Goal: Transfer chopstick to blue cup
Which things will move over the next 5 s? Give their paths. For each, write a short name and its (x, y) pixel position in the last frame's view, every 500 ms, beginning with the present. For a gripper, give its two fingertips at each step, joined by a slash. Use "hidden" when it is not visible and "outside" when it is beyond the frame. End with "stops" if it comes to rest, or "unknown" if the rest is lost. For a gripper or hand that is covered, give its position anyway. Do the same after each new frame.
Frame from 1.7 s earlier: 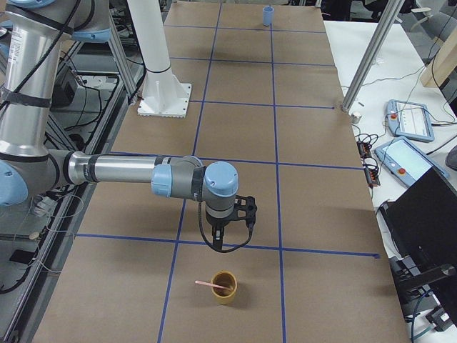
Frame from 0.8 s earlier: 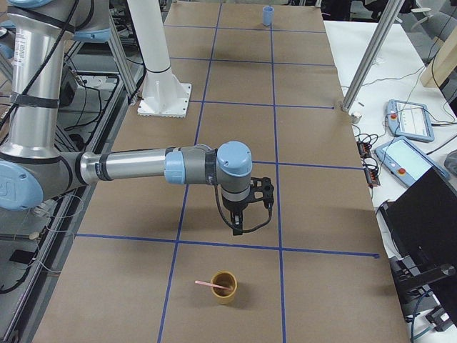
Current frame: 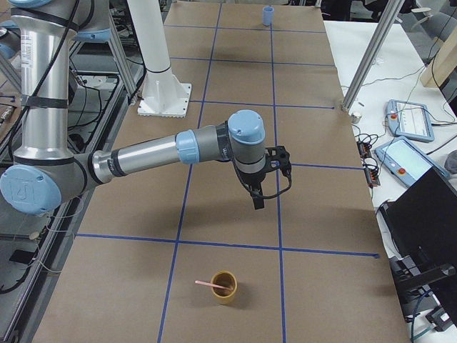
blue cup: (268, 16) (268, 16) (268, 16) (268, 16) (268, 16) (268, 16) (270, 14) (272, 12) (273, 14) (269, 34) (265, 54)
left gripper: (259, 208)/(258, 196) (267, 191)/(266, 179) (268, 188)/(267, 177) (268, 187)/(267, 176) (268, 188)/(267, 176) (268, 189)/(267, 178) (269, 189)/(267, 178) (269, 189)/(268, 178) (269, 190)/(268, 179) (267, 194)/(266, 182) (265, 198)/(265, 186)
right gripper: outside outside outside (268, 5)/(268, 1) (268, 7)/(268, 3) (268, 10)/(268, 7) (270, 8)/(270, 6) (273, 5)/(273, 3) (274, 7)/(274, 5) (269, 27)/(269, 24) (264, 46)/(264, 44)

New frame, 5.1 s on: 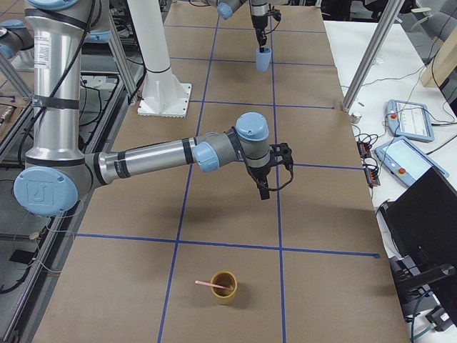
blue cup: (264, 59) (259, 73) (255, 86) (251, 96) stops
left gripper: (265, 199)/(264, 186) (264, 200)/(264, 188) (264, 201)/(263, 189) (264, 202)/(263, 190) (264, 203)/(263, 191) (264, 202)/(263, 190) (261, 208)/(260, 196) (253, 223)/(252, 210) (245, 238)/(245, 225) (236, 255)/(236, 242) (226, 273)/(226, 259)
right gripper: (262, 52)/(262, 49) (258, 65)/(258, 62) (254, 78)/(254, 76) (251, 89)/(251, 86) (251, 88)/(251, 84) (254, 81)/(254, 76) (256, 77)/(256, 72) outside outside outside outside

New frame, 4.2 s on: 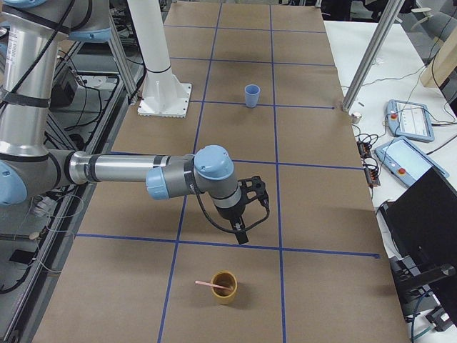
left gripper: (243, 243)/(242, 230) (233, 261)/(233, 248) (224, 275)/(224, 262) (218, 283)/(219, 269) (211, 290)/(213, 276) (208, 295)/(209, 282) (212, 293)/(212, 283) stops

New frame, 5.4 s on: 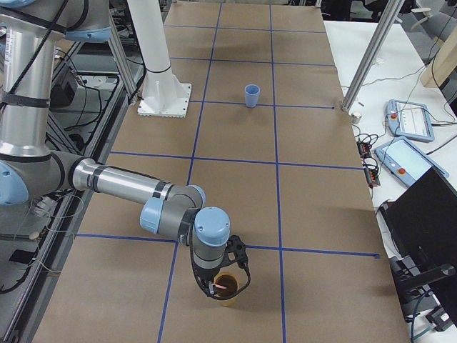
pink chopstick: (214, 285) (215, 279) (217, 274) (217, 280) (223, 273) (240, 247) (256, 220) (275, 176) (280, 134) (276, 104) (269, 86)
left gripper: (209, 293)/(210, 286) (211, 285)/(211, 279) (212, 278)/(211, 273) (210, 284)/(210, 278) (215, 276)/(215, 271) (231, 248)/(230, 244) (247, 220)/(245, 217) (270, 177)/(267, 175) (281, 137)/(278, 137) (276, 107)/(273, 107) (270, 89)/(267, 89)

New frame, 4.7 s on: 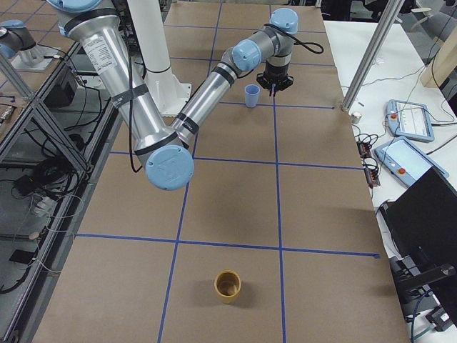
pink chopstick: (273, 90) (264, 82) (258, 78) (255, 79) (252, 80) (250, 81) (249, 83) (249, 89) stops
left gripper: (274, 94)/(271, 94) (266, 85)/(263, 85) (259, 80)/(256, 80) (255, 78)/(252, 78) (251, 77)/(248, 77) (248, 77)/(245, 77) (247, 77)/(243, 77) (248, 76)/(240, 77) (254, 70)/(239, 71) (262, 83)/(244, 83) (268, 133)/(255, 131)

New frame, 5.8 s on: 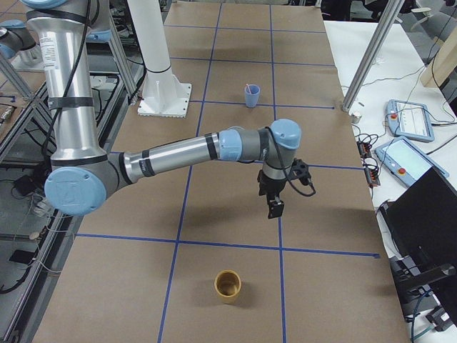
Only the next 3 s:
left gripper: (278, 216)/(271, 213) (233, 257)/(235, 244) (230, 263)/(232, 250) (233, 265)/(234, 252) (235, 264)/(235, 251) (236, 262)/(237, 249) (238, 261)/(239, 247)

